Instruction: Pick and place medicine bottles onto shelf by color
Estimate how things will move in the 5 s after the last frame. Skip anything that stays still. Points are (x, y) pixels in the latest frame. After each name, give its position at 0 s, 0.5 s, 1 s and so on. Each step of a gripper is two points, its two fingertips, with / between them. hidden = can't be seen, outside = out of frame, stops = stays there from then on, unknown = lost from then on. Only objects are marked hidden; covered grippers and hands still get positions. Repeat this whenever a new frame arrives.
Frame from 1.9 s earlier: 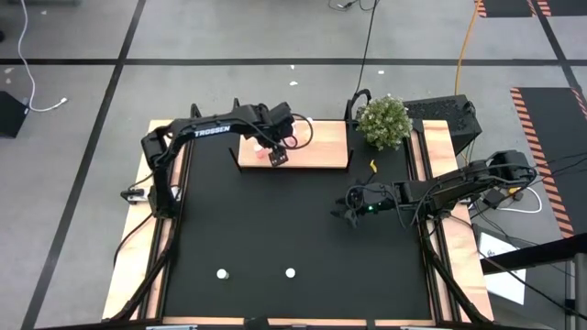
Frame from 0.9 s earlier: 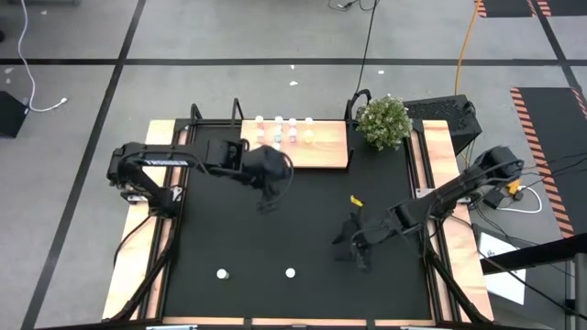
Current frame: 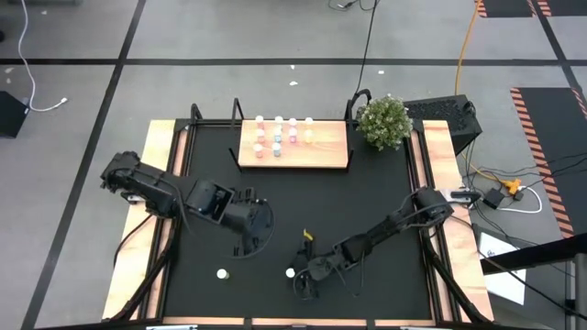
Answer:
pink bottle with white cap: (290, 273) (292, 270) (306, 250) (316, 243) (316, 242) (315, 239) (313, 230) (305, 173) (298, 141) (294, 147) (293, 148)
left gripper: (252, 238)/(257, 226) (250, 256)/(258, 244) (283, 250)/(286, 237) (302, 244)/(305, 231) (309, 244)/(312, 232) (311, 242)/(314, 233) (311, 232)/(313, 225) (305, 174)/(305, 167) (297, 143)/(296, 135) (293, 148)/(293, 139) (293, 149)/(293, 141)
right gripper: (293, 280)/(287, 270) (293, 274)/(289, 268) (306, 256)/(304, 248) (314, 248)/(312, 240) (314, 248)/(312, 240) (313, 246)/(311, 238) (312, 242)/(310, 229) (334, 213)/(336, 200) (356, 192)/(362, 182) (361, 186)/(368, 176) (360, 181)/(367, 171)

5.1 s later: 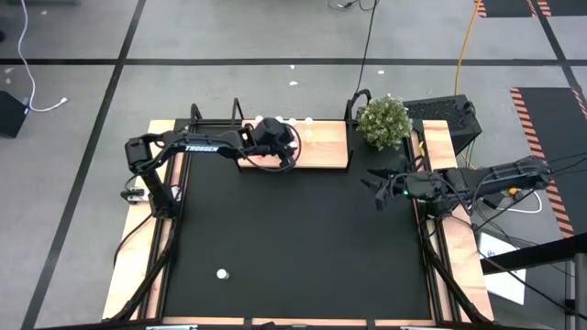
left gripper: (293, 149)/(293, 141) (293, 151)/(293, 143) (293, 152)/(293, 142) (289, 148)/(288, 136) (265, 173)/(265, 162) (229, 224)/(234, 213) (204, 263)/(214, 254) (208, 269)/(218, 260) (213, 274)/(222, 265) (224, 271)/(232, 261) (245, 253)/(252, 242)
right gripper: (360, 180)/(367, 170) (360, 178)/(366, 169) (360, 178)/(366, 169) (356, 187)/(359, 177) (321, 214)/(321, 202) (283, 246)/(281, 233) (250, 268)/(247, 254) (240, 272)/(236, 260) (229, 276)/(226, 267) (236, 269)/(233, 261) (268, 247)/(266, 238)

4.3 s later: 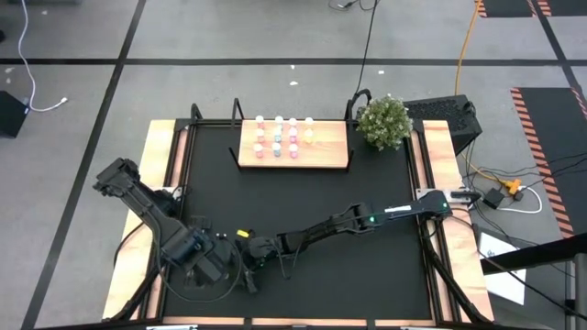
yellow bottle with white cap: hidden hidden hidden (321, 203) (338, 199) (343, 197) (341, 195) (341, 195) (340, 192) hidden hidden
left gripper: (216, 278)/(225, 269) (236, 260)/(244, 250) (257, 242)/(263, 231) (278, 225)/(283, 213) (329, 199)/(330, 186) (335, 197)/(336, 184) (338, 197)/(338, 186) (338, 197)/(339, 189) (338, 193)/(339, 185) (321, 162)/(320, 154) (311, 145)/(309, 137)
right gripper: (223, 279)/(219, 270) (255, 256)/(253, 247) (287, 233)/(286, 225) (319, 210)/(319, 202) (335, 206)/(335, 197) (339, 203)/(340, 195) (339, 202)/(340, 193) (339, 202)/(340, 193) (338, 204)/(340, 191) (341, 196)/(345, 185) (342, 189)/(348, 180)

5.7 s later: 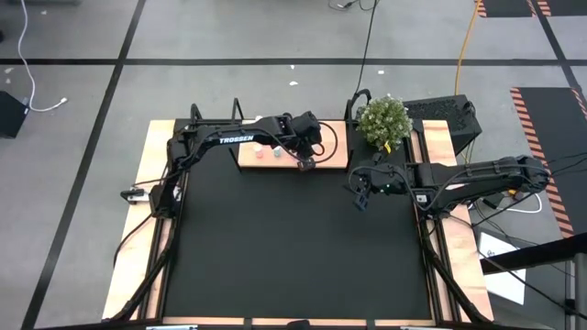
left gripper: (310, 150)/(308, 142) (310, 152)/(308, 141) (312, 148)/(310, 135) (282, 152)/(281, 143) (252, 157)/(251, 151) (227, 162)/(226, 159) (223, 168)/(222, 166) (227, 176)/(226, 173) (228, 180)/(228, 178) stops
right gripper: (342, 186)/(348, 177) (342, 187)/(348, 177) (348, 179)/(353, 167) (365, 177)/(369, 168) (382, 175)/(385, 169) (393, 175)/(393, 172) (377, 181)/(378, 179) (371, 188)/(372, 185) (367, 188)/(367, 186) stops

